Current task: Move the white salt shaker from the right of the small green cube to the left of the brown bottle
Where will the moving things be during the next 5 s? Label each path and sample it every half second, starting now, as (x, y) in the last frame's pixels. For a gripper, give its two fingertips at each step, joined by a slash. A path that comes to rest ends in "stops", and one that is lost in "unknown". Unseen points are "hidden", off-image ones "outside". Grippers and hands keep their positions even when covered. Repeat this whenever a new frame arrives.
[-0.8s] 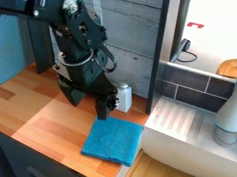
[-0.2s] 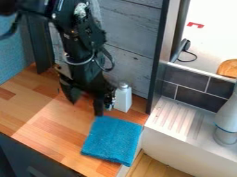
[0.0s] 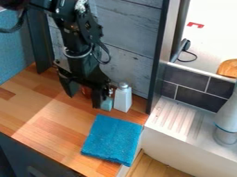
white salt shaker: (123, 98) (123, 98) (123, 98) (123, 98) (124, 99) (126, 101) (111, 61) (59, 42) (45, 65) (46, 85) (50, 91)
black robot gripper: (71, 98)/(96, 108) (86, 87)/(108, 96) (98, 82)/(119, 90) (108, 85)/(128, 93) (115, 89)/(133, 96) (117, 92)/(130, 99) (96, 53)/(110, 57) (42, 36)/(58, 39) (30, 61)/(44, 63) (34, 81)/(46, 84) (37, 86)/(54, 90)

